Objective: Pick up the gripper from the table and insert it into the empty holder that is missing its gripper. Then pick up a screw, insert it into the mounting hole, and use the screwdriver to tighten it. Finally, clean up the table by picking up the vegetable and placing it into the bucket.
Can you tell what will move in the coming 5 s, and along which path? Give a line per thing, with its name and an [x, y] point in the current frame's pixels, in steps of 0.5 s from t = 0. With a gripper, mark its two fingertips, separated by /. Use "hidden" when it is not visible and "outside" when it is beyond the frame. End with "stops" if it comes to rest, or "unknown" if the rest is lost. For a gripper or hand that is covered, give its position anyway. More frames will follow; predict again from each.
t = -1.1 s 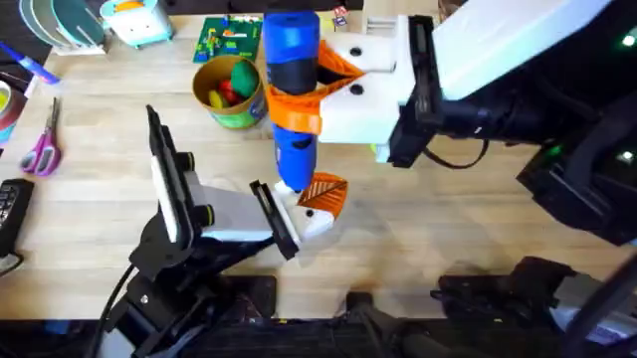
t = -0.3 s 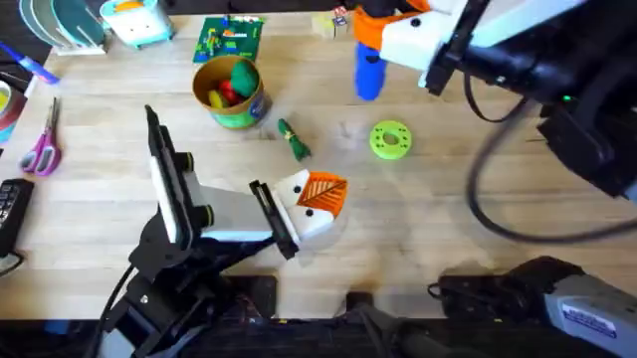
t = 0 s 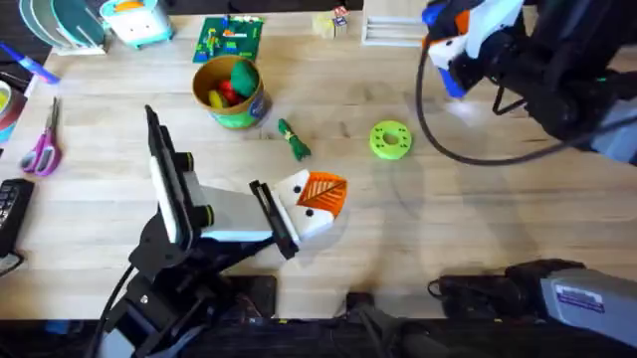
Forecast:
blue electric screwdriver: [445, 51] hidden hidden [439, 89] stops
green toy vegetable bundle: [295, 140] [295, 140] [295, 140] [295, 140] [295, 140] [295, 140] hidden [295, 140] [295, 140] [293, 141] [275, 103]
robot's left gripper: [347, 184]/[347, 184] [347, 184]/[347, 184] [347, 184]/[347, 184] [331, 160]/[364, 210] [304, 158]/[344, 184] [280, 149]/[328, 152] [300, 131]/[348, 125] [277, 132]/[319, 112] [278, 151]/[314, 132] [295, 141]/[295, 141] [299, 102]/[299, 102]
robot's right gripper: [436, 28]/[436, 28] [415, 91]/[416, 89] [407, 105]/[421, 62] [421, 67]/[467, 28] [410, 69]/[460, 34] [404, 70]/[453, 34] stops

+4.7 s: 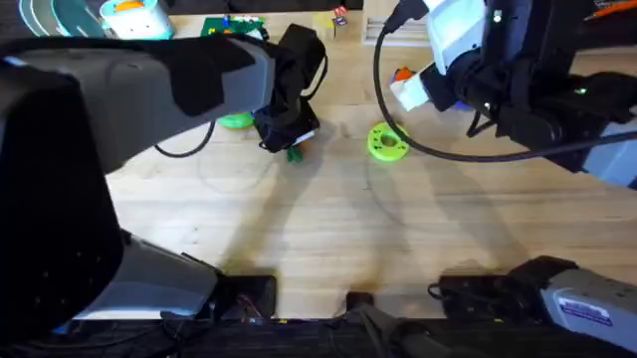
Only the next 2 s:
green toy vegetable bundle: [293, 141] [263, 78] [250, 83] [238, 88] [225, 93]
robot's left gripper: [296, 142]/[296, 142] [269, 67]/[269, 67] [207, 76]/[207, 76] [206, 84]/[238, 64] [185, 71]/[233, 44]
robot's right gripper: [404, 71]/[453, 35] [404, 71]/[453, 35] [404, 71]/[453, 35] [404, 71]/[453, 35] [412, 50]/[471, 23]

